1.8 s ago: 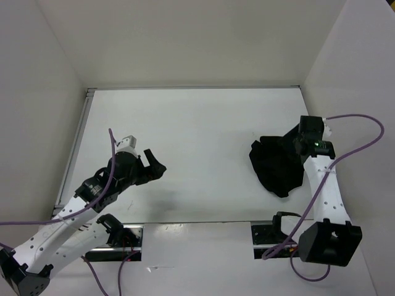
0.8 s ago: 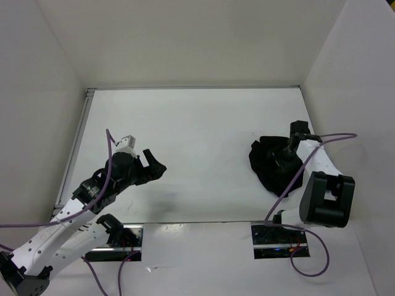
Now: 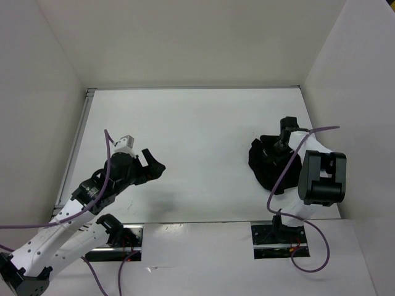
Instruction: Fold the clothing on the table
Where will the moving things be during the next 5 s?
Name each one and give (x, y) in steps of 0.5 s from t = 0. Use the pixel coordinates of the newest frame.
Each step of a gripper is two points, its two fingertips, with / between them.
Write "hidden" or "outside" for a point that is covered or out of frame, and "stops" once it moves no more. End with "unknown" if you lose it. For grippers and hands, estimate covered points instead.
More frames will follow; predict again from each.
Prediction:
black skirt: (275, 162) (225, 98) (221, 123) (217, 149) (214, 156) (212, 156) (210, 157) (210, 157) (209, 158) (207, 159) (206, 160)
robot's left gripper: (146, 171)/(164, 166) (146, 171)/(163, 166) (147, 171)/(164, 166) (172, 167)/(184, 167) (186, 164)/(198, 164) (192, 172)/(193, 172) (182, 167)/(182, 167) (182, 168)/(182, 168) (178, 137)/(178, 137) (168, 141)/(168, 141) (166, 160)/(173, 156)
robot's right gripper: (261, 161)/(261, 161) (245, 99)/(245, 99) (251, 127)/(256, 132) (231, 160)/(238, 164) (235, 163)/(243, 167) (240, 163)/(248, 168) (239, 167)/(247, 172) (233, 171)/(234, 172) (239, 126)/(239, 126) (242, 142)/(242, 142) (234, 162)/(237, 164)

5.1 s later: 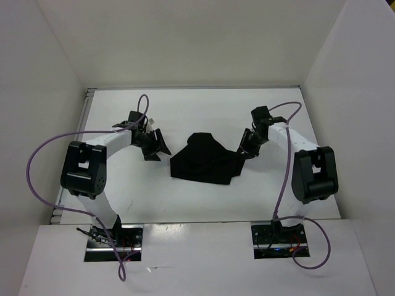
black skirt: (206, 160) (203, 159) (200, 158) (195, 156) (194, 154) (195, 154) (199, 143) (194, 96) (205, 159) (206, 162) (208, 165)
robot's left gripper: (161, 159)/(171, 154) (161, 163)/(170, 158) (162, 163)/(171, 158) (162, 163)/(171, 158) (162, 163)/(171, 158) (164, 165)/(172, 160) (173, 154)/(173, 154) (157, 85)/(157, 85) (152, 167)/(165, 159) (159, 138)/(171, 133) (163, 141)/(175, 137)
robot's right gripper: (235, 156)/(240, 158) (232, 164)/(237, 166) (232, 171)/(234, 172) (200, 161)/(200, 161) (199, 156)/(199, 156) (218, 164)/(218, 164) (218, 153)/(218, 153) (233, 88)/(233, 88) (231, 168)/(236, 171) (230, 160)/(240, 165) (237, 176)/(244, 180)

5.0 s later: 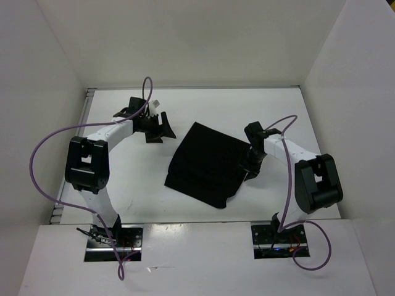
black skirt: (208, 165) (208, 165) (208, 165) (209, 165) (215, 167) (213, 163) (205, 158) (204, 164) (204, 168) (204, 164) (203, 152)
robot's left gripper: (163, 141)/(175, 137) (164, 142)/(176, 138) (164, 142)/(176, 138) (164, 142)/(176, 138) (163, 144)/(174, 139) (163, 145)/(175, 140) (153, 146)/(165, 140) (149, 146)/(161, 139) (164, 159)/(177, 156) (181, 169)/(182, 169) (173, 149)/(174, 149)
robot's right gripper: (236, 175)/(244, 180) (235, 178)/(241, 181) (231, 187)/(235, 188) (233, 187)/(233, 187) (235, 169)/(235, 169) (254, 181)/(254, 181) (191, 130)/(191, 130) (242, 170)/(242, 170) (245, 162)/(250, 165) (228, 165)/(233, 168) (219, 160)/(222, 162)

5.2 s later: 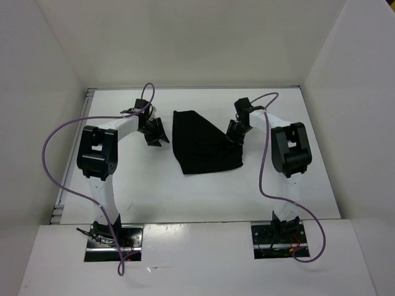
black skirt: (203, 147) (203, 147) (207, 143) (195, 151) (183, 160) (184, 162) (183, 162) (188, 159) (192, 142) (193, 108) (196, 122)
robot's left gripper: (162, 145)/(169, 142) (174, 161)/(179, 160) (188, 164)/(190, 163) (194, 133)/(194, 133) (171, 174)/(171, 174) (170, 172)/(170, 172) (169, 172)/(169, 172) (166, 172)/(166, 172) (162, 171)/(162, 171) (167, 119)/(167, 119) (160, 103)/(160, 103)
robot's right gripper: (222, 146)/(226, 149) (229, 146)/(234, 149) (231, 150)/(236, 153) (244, 139)/(249, 142) (228, 156)/(234, 158) (213, 187)/(219, 188) (206, 186)/(211, 188) (204, 186)/(204, 186) (230, 168)/(230, 168) (223, 119)/(223, 119) (230, 110)/(230, 110)

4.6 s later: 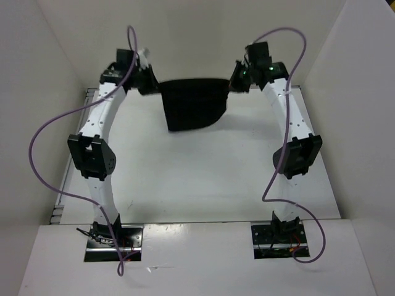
black skirt: (194, 103) (196, 126) (198, 149) (200, 168) (201, 159) (201, 150) (202, 144) (202, 144) (205, 143) stops
robot's left gripper: (164, 91)/(164, 91) (164, 136)/(164, 136) (161, 183)/(166, 180) (166, 168)/(166, 168) (179, 161)/(179, 161) (169, 142)/(176, 137) (166, 165)/(168, 164) (170, 170)/(173, 169) (176, 170)/(182, 167) (190, 170)/(190, 170) (182, 171)/(182, 171)
robot's right gripper: (225, 90)/(225, 90) (227, 142)/(227, 142) (222, 195)/(225, 196) (224, 181)/(224, 181) (220, 173)/(220, 173) (227, 142)/(229, 143) (232, 155)/(236, 157) (234, 161)/(238, 163) (235, 162)/(239, 165) (238, 162)/(242, 164) (238, 163)/(247, 167)

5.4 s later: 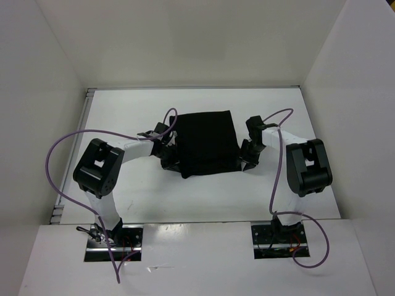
black skirt: (206, 144) (205, 146) (204, 149) (202, 150) (201, 150) (201, 150) (201, 150) (200, 149) (199, 138) (202, 126) (201, 121)
robot's left gripper: (182, 171)/(182, 171) (177, 172)/(177, 172) (164, 175)/(175, 172) (168, 176)/(174, 174) (172, 177)/(172, 177) (172, 177)/(172, 177) (172, 177)/(172, 177) (172, 177)/(172, 177) (172, 119)/(172, 119) (165, 114)/(165, 114) (166, 81)/(166, 81)
robot's right gripper: (237, 167)/(243, 169) (245, 163)/(245, 163) (240, 175)/(240, 175) (227, 183)/(227, 183) (224, 179)/(229, 181) (225, 175)/(231, 178) (227, 183)/(234, 186) (229, 181)/(229, 181) (226, 116)/(226, 116) (230, 118)/(230, 118) (240, 92)/(240, 92)

